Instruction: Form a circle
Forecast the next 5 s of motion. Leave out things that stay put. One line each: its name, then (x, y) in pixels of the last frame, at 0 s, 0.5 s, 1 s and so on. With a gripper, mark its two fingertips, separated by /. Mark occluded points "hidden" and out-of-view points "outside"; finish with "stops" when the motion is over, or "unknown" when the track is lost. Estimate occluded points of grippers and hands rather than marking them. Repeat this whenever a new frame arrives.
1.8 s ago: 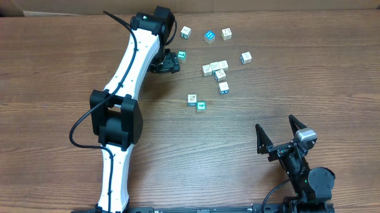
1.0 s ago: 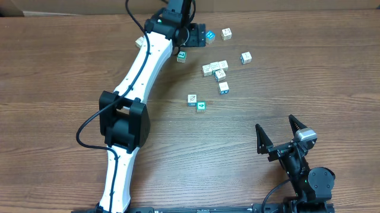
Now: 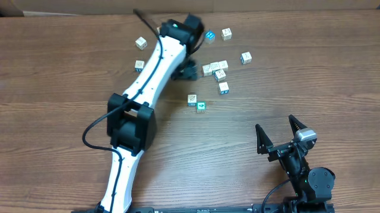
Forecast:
robot's left gripper: (157, 79)/(184, 78) (117, 95)/(143, 86) (96, 106)/(122, 96) (100, 87)/(123, 74) (101, 79)/(123, 65) stops
robot's right gripper: (259, 125)/(289, 116) (259, 125)/(289, 116) (259, 125)/(289, 116) (259, 125)/(289, 116) (259, 125)/(289, 116) (261, 123)/(291, 113) (261, 123)/(290, 113) (274, 108)/(306, 99) (282, 48)/(316, 49) (258, 21)/(286, 29) (239, 39)/(243, 40)

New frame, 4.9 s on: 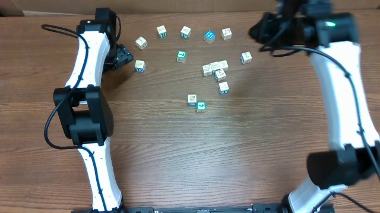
white picture block with green side: (215, 68) (215, 68) (215, 68) (215, 68) (215, 68) hidden (215, 69) hidden hidden (205, 67) hidden
white picture block: (207, 70) (207, 70) (207, 70) (207, 70) (207, 70) (207, 70) (205, 70) (198, 69) (198, 69) (197, 68) (196, 66)
white picture block: (220, 75) (220, 75) (220, 75) (220, 75) (220, 75) hidden hidden (235, 71) stops
robot's right gripper: (249, 33)/(252, 33) (219, 52)/(224, 52) (218, 65)/(223, 66) (221, 67)/(222, 67) (212, 71)/(212, 71) (218, 78)/(219, 78) (223, 72)/(225, 72) (211, 64)/(215, 65) (203, 56)/(218, 61) (203, 61)/(213, 64) (208, 63)/(213, 64)

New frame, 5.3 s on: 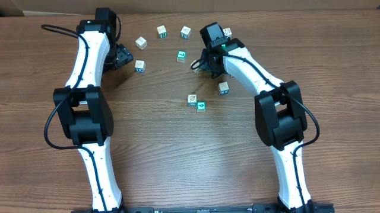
white picture block with green side: hidden hidden (196, 90) (175, 120) hidden hidden hidden hidden hidden hidden hidden
robot's right gripper: (210, 65)/(215, 66) (214, 51)/(220, 52) (192, 88)/(198, 87) (173, 120)/(179, 119) (183, 128)/(189, 127) (186, 125)/(192, 125) (185, 125)/(196, 125) stops

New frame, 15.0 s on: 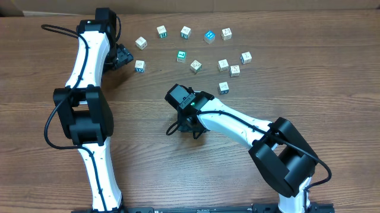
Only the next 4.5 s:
robot's right gripper: (188, 126)/(197, 126) (189, 126)/(196, 126) (189, 126)/(196, 126) (187, 126)/(198, 126) (180, 126)/(206, 127) (178, 127)/(205, 128) (178, 128)/(205, 128) (178, 128)/(205, 128) (178, 128)/(205, 129) (179, 129)/(201, 130)

